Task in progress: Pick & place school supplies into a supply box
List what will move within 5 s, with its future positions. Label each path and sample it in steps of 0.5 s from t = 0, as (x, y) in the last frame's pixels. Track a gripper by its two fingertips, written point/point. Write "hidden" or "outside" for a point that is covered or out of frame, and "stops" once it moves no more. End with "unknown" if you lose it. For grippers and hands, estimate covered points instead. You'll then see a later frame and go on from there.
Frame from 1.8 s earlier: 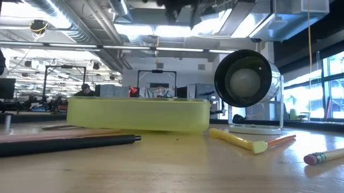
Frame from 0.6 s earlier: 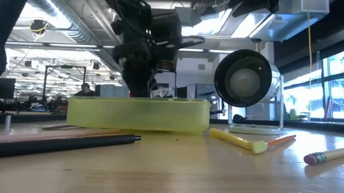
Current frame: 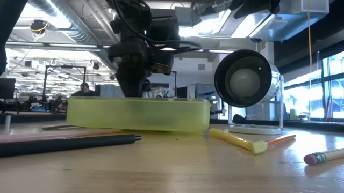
robot's left gripper: (136, 114)/(134, 111) (104, 67)/(101, 63) (21, 90)/(11, 86) (5, 105)/outside (9, 105)/outside (7, 106)/outside outside outside outside outside (84, 71)/(83, 70)
robot's right gripper: (230, 10)/(234, 18) (232, 13)/(236, 20) (230, 18)/(234, 24) (230, 18)/(234, 25) (230, 18)/(234, 25) (230, 18)/(234, 25) (230, 18)/(234, 25) (230, 19)/(234, 25) (231, 20)/(235, 26) stops

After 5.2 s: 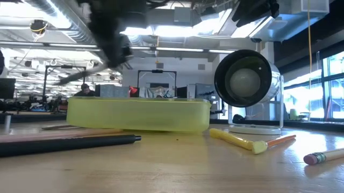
robot's left gripper: (116, 66)/(115, 65) (150, 94)/(149, 93) (157, 106)/(156, 105) (154, 105)/(152, 104) (119, 64)/(115, 59) (9, 79)/outside outside outside outside outside outside

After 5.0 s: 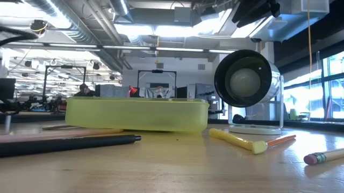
black pen: hidden (23, 89) (106, 64) (140, 73) (132, 102) hidden hidden hidden hidden hidden hidden
robot's left gripper: outside outside (101, 66)/(100, 65) (129, 83)/(129, 82) (119, 112)/(118, 112) (119, 113)/(118, 112) (118, 106)/(117, 105) (120, 87)/(119, 85) (119, 79)/(118, 78) (116, 79)/(115, 78) (106, 81)/(105, 80)
robot's right gripper: (232, 23)/(237, 28) (233, 23)/(237, 27) (234, 22)/(237, 28) (231, 19)/(235, 26) (231, 19)/(235, 26) (230, 18)/(234, 25) (222, 6)/(227, 15) outside/(230, 10) (246, 8)/(253, 21) (242, 87)/(253, 92) (214, 110)/(239, 116)

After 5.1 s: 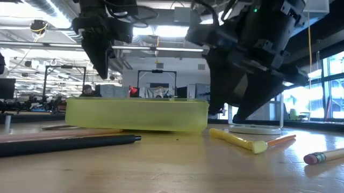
yellow pen: (232, 139) (232, 139) (240, 138) (250, 132) (243, 106) (210, 58) (172, 40) (154, 75) (145, 102) hidden hidden
orange pencil with yellow eraser cap: (273, 143) (273, 143) (291, 146) (302, 148) stops
robot's left gripper: (105, 78)/(104, 77) (105, 54)/(104, 53) (100, 52)/(100, 50) (100, 44)/(100, 42) (90, 66)/(91, 64) (88, 73)/(89, 72) (90, 73)/(91, 72) (92, 72)/(93, 71) (101, 65)/(103, 64) (103, 64)/(104, 63) (103, 67)/(105, 66)
robot's right gripper: (213, 115)/(239, 120) (216, 137)/(236, 138) (231, 142)/(239, 142) (237, 137)/(242, 137) (260, 126)/(264, 127) (237, 42)/(240, 46) (164, 39)/(165, 41) (148, 76)/(150, 77) (142, 104)/(143, 105) (142, 114)/(143, 114) (149, 93)/(152, 95)

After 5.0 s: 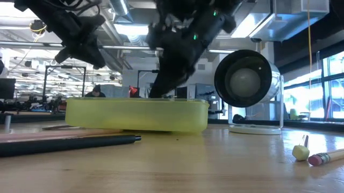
pink-handled scissors: (86, 125) (86, 125) (86, 125) (86, 125) (86, 125) (87, 125) (89, 125) (91, 125) (78, 123) (105, 75) (143, 63)
robot's left gripper: (103, 67)/(105, 66) (101, 94)/(103, 94) (97, 106)/(102, 105) (97, 108)/(109, 105) (103, 107)/(113, 103) (102, 116)/(111, 114) (97, 126)/(107, 124) (91, 127)/(97, 127) (89, 121)/(93, 121) (125, 76)/(127, 74) (167, 63)/(167, 61)
robot's right gripper: (149, 93)/(152, 95) (192, 52)/(192, 56) (229, 22)/(228, 27) (235, 20)/(234, 25) (234, 23)/(234, 26) (234, 23)/(234, 26) (234, 23)/(234, 26) (234, 23)/(234, 26) (234, 23)/(234, 26) (233, 22)/(233, 26) (231, 20)/(231, 25)

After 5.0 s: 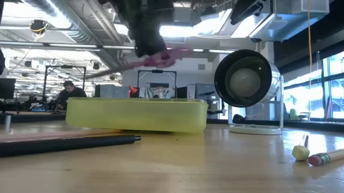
pink-handled scissors: (143, 63) (142, 90) (141, 104) hidden hidden hidden hidden hidden hidden hidden hidden
robot's left gripper: (167, 63)/(167, 61) (171, 92)/(173, 90) (169, 107)/(170, 106) (166, 109)/(168, 108) (166, 115)/(168, 114) (167, 115)/(170, 113) (163, 99)/(166, 95) (140, 65)/(144, 59) (93, 60)/(99, 52) (44, 75)/(52, 66) outside
robot's right gripper: (231, 20)/(231, 25) (231, 20)/(232, 25) (231, 20)/(232, 25) (231, 20)/(233, 25) (231, 21)/(233, 25) (232, 21)/(233, 26) (232, 21)/(233, 26) (228, 18)/(227, 22) (220, 21)/(220, 24) (209, 19)/(210, 20) (209, 20)/(210, 22)

